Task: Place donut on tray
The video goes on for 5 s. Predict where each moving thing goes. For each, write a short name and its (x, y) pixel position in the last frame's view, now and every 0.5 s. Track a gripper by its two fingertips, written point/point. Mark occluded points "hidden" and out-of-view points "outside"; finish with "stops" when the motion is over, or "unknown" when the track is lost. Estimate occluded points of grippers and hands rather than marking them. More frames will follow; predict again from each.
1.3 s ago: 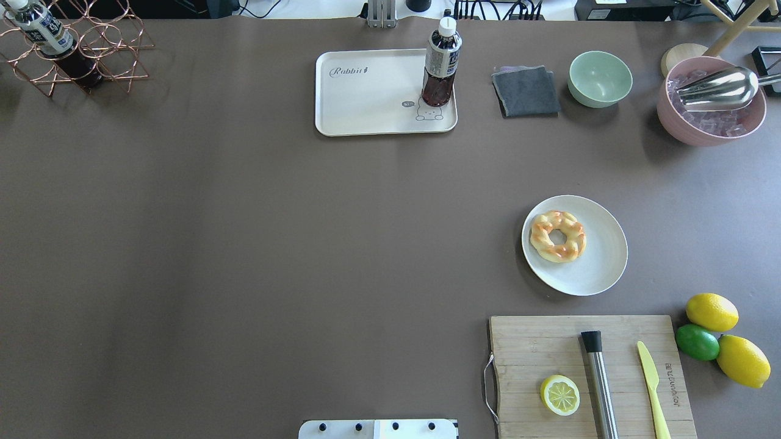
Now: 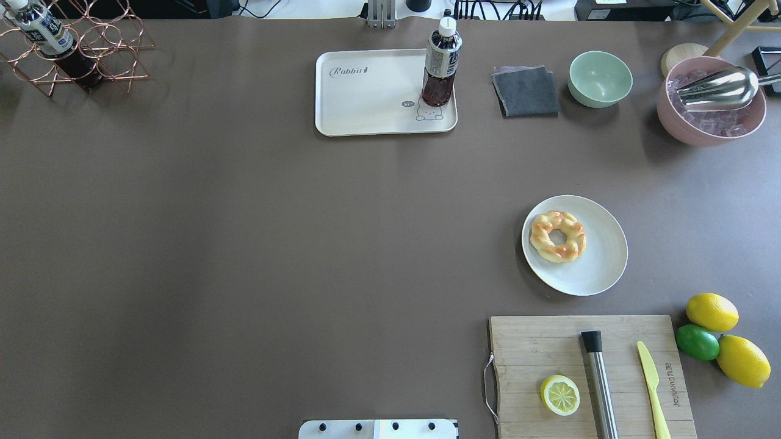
white round plate: (575, 245) (575, 245) (575, 245) (575, 245) (575, 245) (575, 245) (575, 245) (575, 245) (571, 245) (560, 236) (545, 219)
golden twisted donut: (558, 237) (558, 237) (558, 237) (558, 237) (558, 237) (558, 237) (558, 237) (558, 237) (554, 237) (543, 228) (528, 211)
robot's right gripper: outside outside outside (775, 152)/outside (652, 176)/(698, 178) (605, 214)/(648, 214) (597, 234)/(639, 232) (599, 244)/(640, 241) (599, 244)/(628, 242) (608, 240)/(609, 239) (595, 221)/(596, 221)

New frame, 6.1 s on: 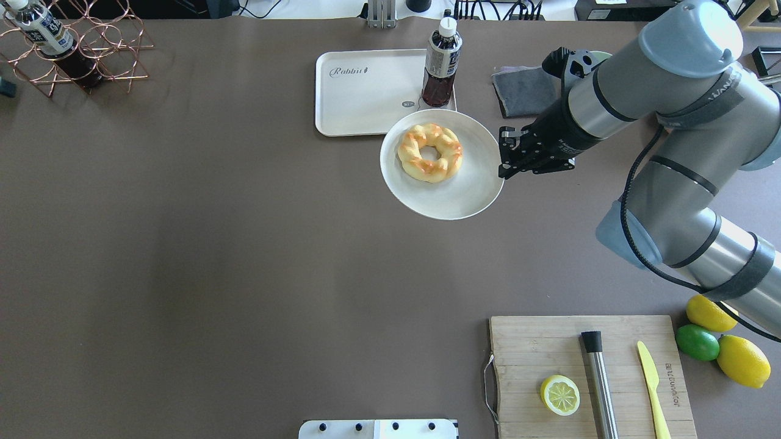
white round plate: (442, 165) (420, 171) (398, 177) (378, 183) (370, 184) (370, 179) stops
golden twisted donut: (430, 152) (409, 158) (388, 164) (368, 170) (360, 171) (360, 166) stops
robot's left gripper: outside/(9, 92) (108, 100)/(148, 90) (205, 136)/(247, 119) (265, 169)/(309, 149) (277, 179)/(320, 160) (288, 186)/(321, 172) (297, 189)/(322, 179) (308, 186)/(316, 183) (310, 185)/(312, 184) (307, 187)/(309, 186) (305, 191)/(307, 190)
robot's right gripper: (501, 174)/(502, 174) (457, 186)/(459, 186) (439, 192)/(441, 193) (440, 194)/(441, 194) (433, 195)/(434, 196) (433, 191)/(434, 191) (435, 187)/(436, 187) (437, 183)/(439, 183) (435, 181)/(436, 181) (418, 172)/(453, 184) (412, 159)/(465, 177)

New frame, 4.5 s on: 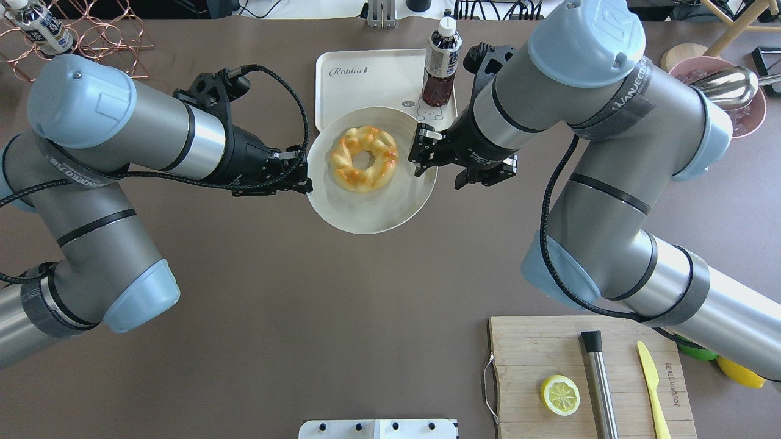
white round plate: (372, 171) (369, 174) (362, 184) (303, 188) (265, 179) (251, 161) (247, 140) (298, 102) (342, 78) (350, 83) (358, 89)
golden twisted donut: (364, 159) (360, 163) (355, 173) (299, 177) (263, 168) (249, 151) (245, 131) (293, 95) (332, 75) (341, 80) (349, 85)
robot's left gripper: (307, 187)/(309, 186) (305, 191)/(307, 190) (302, 201)/(303, 201) (254, 193)/(255, 192) (173, 187)/(175, 187) (150, 174)/(151, 173) (188, 148)/(190, 148) (244, 115)/(246, 114) (295, 99)/(296, 98) (306, 112)/(307, 111) (316, 112)/(317, 111)
robot's right gripper: (418, 172)/(454, 184) (412, 159)/(465, 177) (421, 148)/(474, 168) (436, 143)/(489, 164) (460, 141)/(511, 161) (581, 139)/(632, 143) (705, 171)/(758, 165) outside outside outside outside

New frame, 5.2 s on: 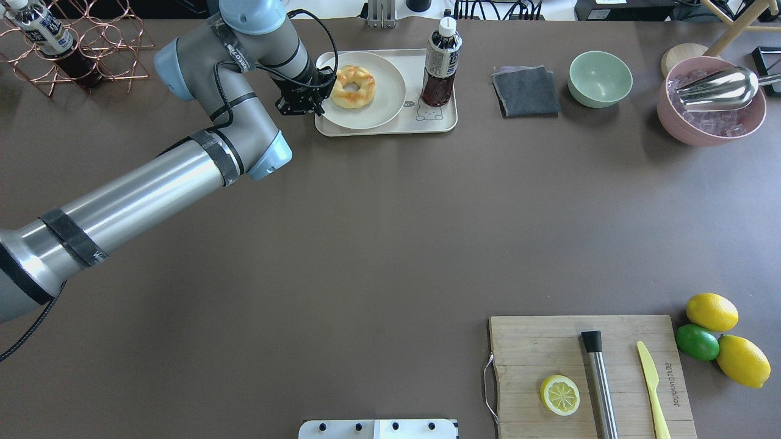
robot's left gripper: (319, 113)/(320, 112) (323, 112)/(325, 111) (322, 111)/(324, 109) (313, 118)/(339, 102) (313, 117)/(347, 95) (268, 114)/(307, 91) (151, 97)/(202, 84) (1, 103)/(59, 106) outside outside outside

